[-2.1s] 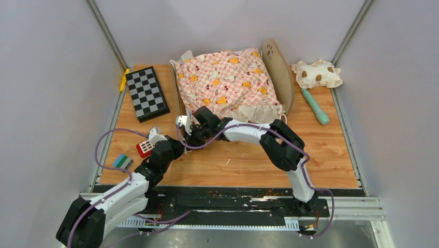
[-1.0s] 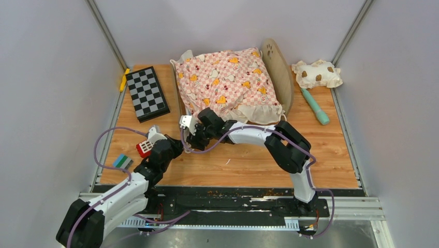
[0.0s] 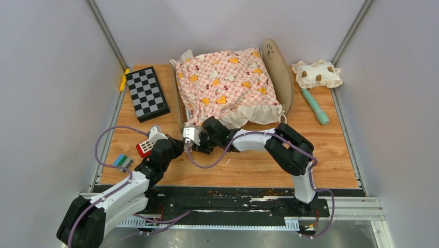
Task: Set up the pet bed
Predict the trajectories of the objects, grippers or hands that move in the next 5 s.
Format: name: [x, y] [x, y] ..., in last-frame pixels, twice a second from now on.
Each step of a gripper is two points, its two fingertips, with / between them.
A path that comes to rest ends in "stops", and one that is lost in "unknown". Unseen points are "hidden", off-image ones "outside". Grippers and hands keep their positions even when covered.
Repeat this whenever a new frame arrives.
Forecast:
robot's right gripper: [197, 150]/[198, 143] [194, 149]/[194, 141] [194, 148]/[193, 141] [197, 150]/[194, 142] [197, 149]/[194, 142] [192, 148]/[189, 141] [195, 152]/[193, 145] [196, 148]/[194, 140] [194, 147]/[191, 139] [192, 148]/[189, 141] [191, 147]/[190, 144]

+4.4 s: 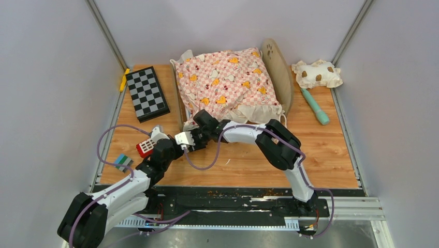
robot's left gripper: [184, 143]/[184, 143] [182, 143]/[182, 143] [182, 143]/[182, 143] [182, 143]/[182, 143] [182, 140]/[182, 140] [181, 139]/[181, 139] [182, 139]/[182, 139] [183, 132]/[183, 132] stops
robot's right gripper: [192, 148]/[190, 140] [191, 147]/[189, 144] [191, 147]/[191, 146] [201, 148]/[201, 148] [211, 148]/[211, 147] [215, 149]/[215, 145] [211, 150]/[212, 140] [200, 146]/[200, 135] [191, 150]/[191, 138] [190, 149]/[191, 138] [189, 143]/[190, 143]

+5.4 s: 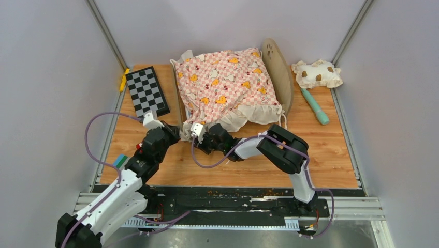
wooden pet bed frame: [231, 89] [231, 89] [231, 89] [231, 89] [231, 89] [231, 89] [231, 89] [231, 89] [231, 89] [232, 95] [241, 106]
pink patterned ruffled cushion: [227, 90] [227, 90] [227, 90] [227, 89] [227, 89] [227, 89] [227, 90] [227, 90] [227, 90] [226, 97] [233, 110]
robot's left gripper: [178, 126]/[178, 126] [174, 109]/[174, 109] [169, 99]/[169, 99] [167, 95]/[167, 95] [164, 94]/[164, 94] [163, 104]/[163, 104] [162, 123]/[175, 116] [164, 106]/[180, 101] [171, 98]/[182, 96] [175, 112]/[175, 112] [190, 131]/[196, 129]
robot's right gripper: [195, 145]/[196, 144] [200, 141]/[200, 140] [207, 141]/[208, 141] [211, 142]/[212, 142] [212, 143]/[212, 142] [209, 146]/[212, 145] [218, 154]/[227, 148] [251, 126]/[271, 124] [259, 131]/[279, 129] [266, 127]/[287, 126] [260, 130]/[279, 134]

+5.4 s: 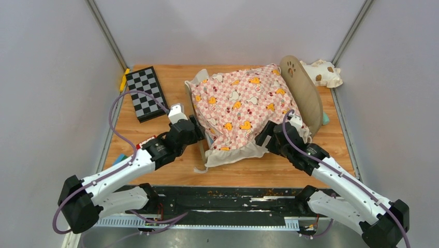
wooden pet bed frame: [253, 113] [253, 113] [253, 113] [242, 119] [228, 127] [228, 115] [228, 106] [228, 106] [228, 106] [228, 106] [218, 114]
pink patterned ruffled cushion: [244, 115] [244, 115] [244, 115] [235, 123] [224, 134] [224, 121] [224, 112] [224, 112] [224, 112] [224, 112] [221, 123]
robot's left gripper: [192, 131]/[204, 128] [185, 128]/[197, 125] [179, 128]/[192, 125] [173, 128]/[186, 125] [172, 126]/[186, 124] [170, 125]/[184, 124] [167, 125]/[185, 125] [162, 126]/[182, 129] [156, 135]/[176, 138] [153, 136]/[173, 139] [151, 136]/[172, 139]
robot's right gripper: [256, 138]/[273, 146] [264, 137]/[278, 149] [264, 134]/[273, 143] [279, 130]/[280, 130] [269, 116]/[271, 116] [256, 87]/[258, 87] [258, 75]/[276, 72] [290, 91]/[307, 101] [270, 120]/[283, 136] [253, 138]/[263, 149] [276, 141]/[278, 142]

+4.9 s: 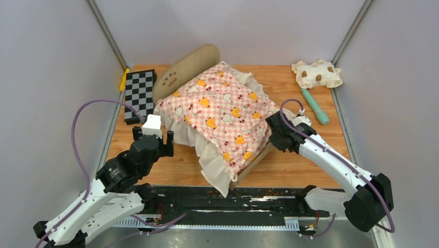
wooden pet bed frame: [217, 114] [219, 118] [223, 105] [227, 104] [231, 103] [233, 103] [233, 103] [233, 100] stops
pink patterned ruffled cushion: [221, 122] [222, 127] [226, 110] [229, 109] [233, 108] [235, 108] [235, 108] [235, 104] stops
robot's left gripper: [152, 136]/[172, 139] [150, 136]/[171, 138] [150, 136]/[171, 138] [150, 136]/[171, 138] [152, 105]/[174, 106] [163, 102]/[179, 103] [165, 106]/[179, 107] [174, 110]/[176, 110] [170, 113]/[180, 113] [157, 126]/[173, 126] [143, 134]/[160, 132]
robot's right gripper: [274, 141]/[276, 142] [282, 122]/[285, 123] [283, 100]/[286, 100] [286, 94]/[289, 94] [287, 91]/[290, 91] [284, 75]/[300, 74] [289, 104]/[301, 107] [289, 103]/[292, 103] [288, 94]/[298, 95] [241, 97]/[256, 91] [186, 147]/[186, 127]

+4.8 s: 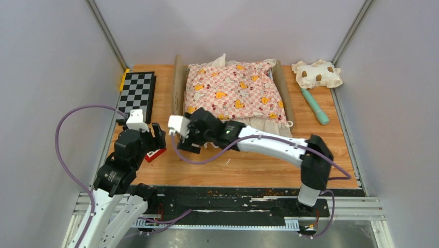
robot's left gripper: [148, 132]/[165, 131] [141, 135]/[159, 132] [139, 135]/[157, 132] [139, 135]/[157, 132] [141, 134]/[159, 132] [165, 118]/[179, 119] [181, 105]/[193, 109] [187, 91]/[194, 95] [185, 96]/[191, 98] [187, 108]/[191, 109] [192, 110]/[200, 113]
robot's right gripper: [188, 144]/[192, 125] [195, 139]/[190, 120] [194, 129]/[190, 112] [194, 125]/[194, 121] [203, 109]/[203, 108] [212, 99]/[212, 98] [211, 94]/[211, 93] [210, 90]/[211, 89] [210, 91]/[211, 91] [211, 93]/[212, 93] [214, 93]/[215, 92]

